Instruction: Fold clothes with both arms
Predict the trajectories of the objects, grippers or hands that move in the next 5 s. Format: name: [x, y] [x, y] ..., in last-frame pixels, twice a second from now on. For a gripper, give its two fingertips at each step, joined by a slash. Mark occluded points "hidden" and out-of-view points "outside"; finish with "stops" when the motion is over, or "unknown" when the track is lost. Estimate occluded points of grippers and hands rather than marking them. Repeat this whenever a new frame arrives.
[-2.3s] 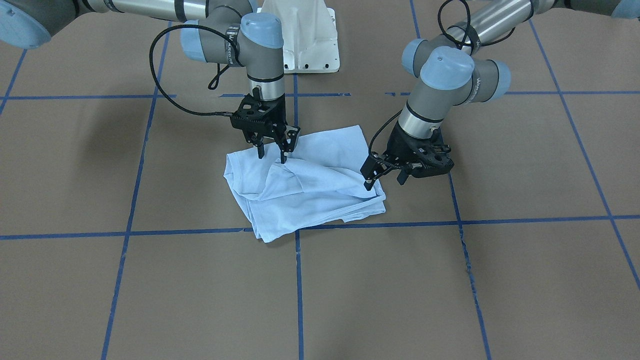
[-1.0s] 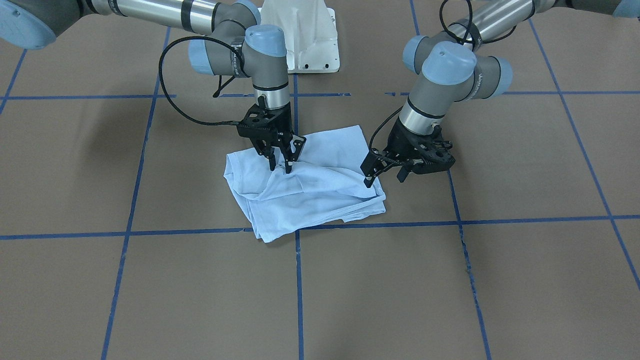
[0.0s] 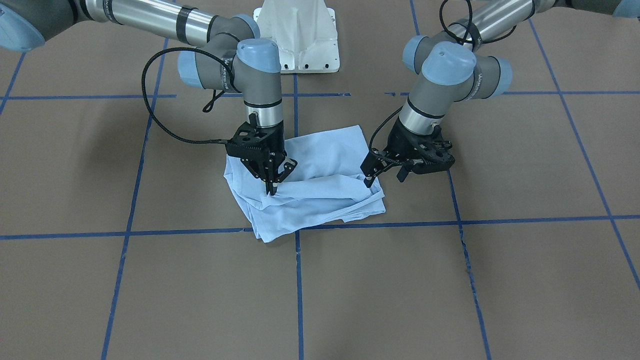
robot's left gripper: [398, 181]/[368, 186] [398, 181]/[368, 186] [396, 180]/[366, 184] [382, 168]/[352, 175] [365, 165]/[335, 173] [368, 179]/[338, 189] [395, 208]/[364, 220] [422, 231]/[389, 244] [445, 219]/[407, 224] [551, 196]/[504, 190] outside
robot's right gripper: [273, 194]/[271, 194] [274, 221]/[272, 221] [284, 241]/[266, 237] [283, 247]/[242, 242] [279, 247]/[238, 243] [278, 247]/[236, 243] [275, 246]/[234, 242] [274, 243]/[233, 239] [238, 244]/[194, 244] [92, 240]/[35, 251] outside

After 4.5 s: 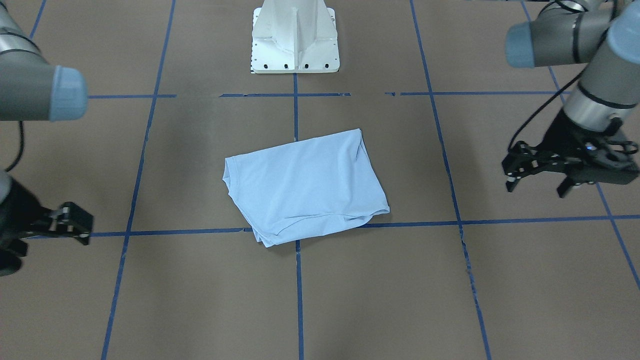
robot's left gripper: [555, 195]/[509, 190] outside outside outside stops
robot's right gripper: [86, 240]/[29, 251] outside outside outside outside outside stops

